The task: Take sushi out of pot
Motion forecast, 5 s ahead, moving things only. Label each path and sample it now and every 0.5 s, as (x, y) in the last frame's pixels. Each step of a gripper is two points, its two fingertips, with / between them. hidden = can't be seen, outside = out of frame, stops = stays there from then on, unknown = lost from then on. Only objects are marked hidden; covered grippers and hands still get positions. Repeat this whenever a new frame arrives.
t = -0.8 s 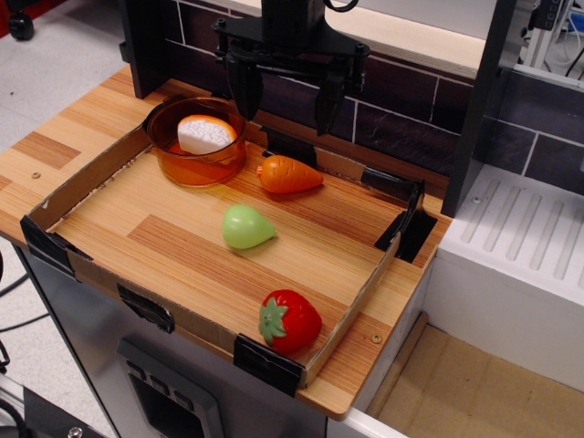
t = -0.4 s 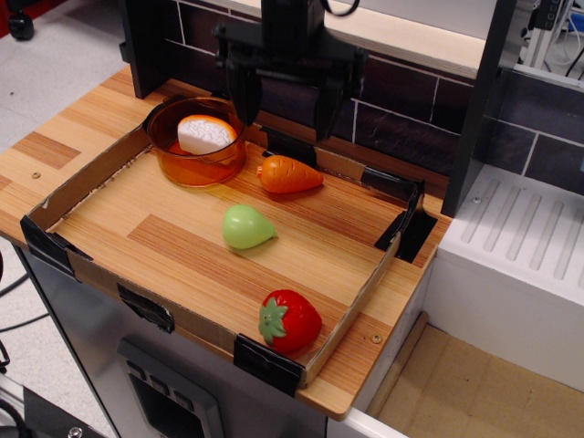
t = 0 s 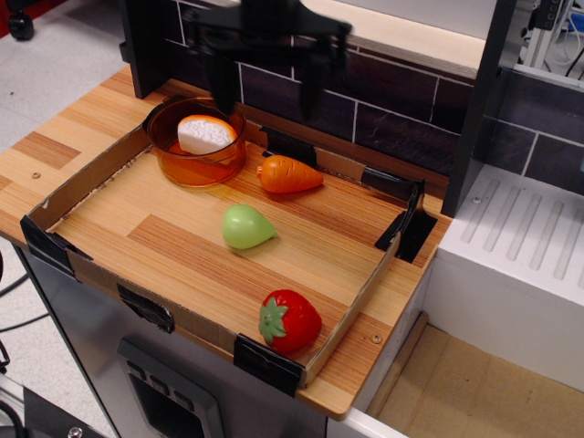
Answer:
orange and white sushi: (206, 137) (206, 137) (206, 137) (206, 137) (206, 137) (206, 138) (206, 141) (205, 144) (200, 110) (197, 132) (194, 198)
black robot gripper: (225, 112)/(308, 119) (167, 105)/(245, 92) (156, 109)/(211, 82) (159, 114)/(190, 76) (170, 119)/(199, 82) (183, 147)/(211, 112) (185, 153)/(210, 119) (187, 159)/(209, 126) (183, 122)/(205, 91) (176, 145)/(207, 114) (168, 214)/(213, 183)

